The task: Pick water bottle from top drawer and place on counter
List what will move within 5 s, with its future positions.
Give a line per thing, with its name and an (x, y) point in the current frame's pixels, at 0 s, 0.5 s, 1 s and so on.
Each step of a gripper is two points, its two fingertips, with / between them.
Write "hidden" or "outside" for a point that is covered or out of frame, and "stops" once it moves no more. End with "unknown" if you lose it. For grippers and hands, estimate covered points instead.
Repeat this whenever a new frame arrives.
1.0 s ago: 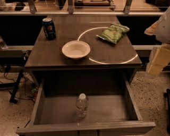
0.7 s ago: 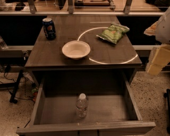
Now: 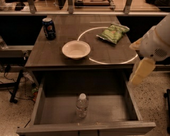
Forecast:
clear plastic water bottle: (82, 106) (82, 106) (82, 106) (82, 106) (82, 106) (82, 105) (82, 105) (85, 100) (93, 89) (96, 84) (107, 67)
robot gripper with yellow fingers: (131, 85)/(130, 47) (114, 99)/(114, 65) (106, 112)/(106, 78) (95, 115)/(97, 82) (85, 116)/(89, 85) (79, 115)/(84, 88) (77, 109)/(81, 93) (81, 103)/(84, 90) (88, 91)/(93, 79) (92, 86)/(97, 74) (101, 70)/(108, 58)

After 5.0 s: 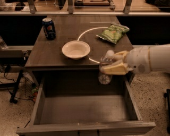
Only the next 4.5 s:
clear plastic water bottle: (107, 67) (110, 52) (110, 44) (110, 37) (111, 24) (115, 20) (116, 25) (116, 31) (116, 34) (117, 35)
robot gripper with yellow fingers: (101, 70)/(108, 58) (105, 54)/(112, 42) (105, 46)/(113, 34) (105, 38)/(113, 26) (107, 23)/(114, 13) (111, 20)/(117, 11) (112, 23)/(118, 16) (111, 29)/(117, 22) (111, 32)/(117, 25) (110, 37)/(116, 27)

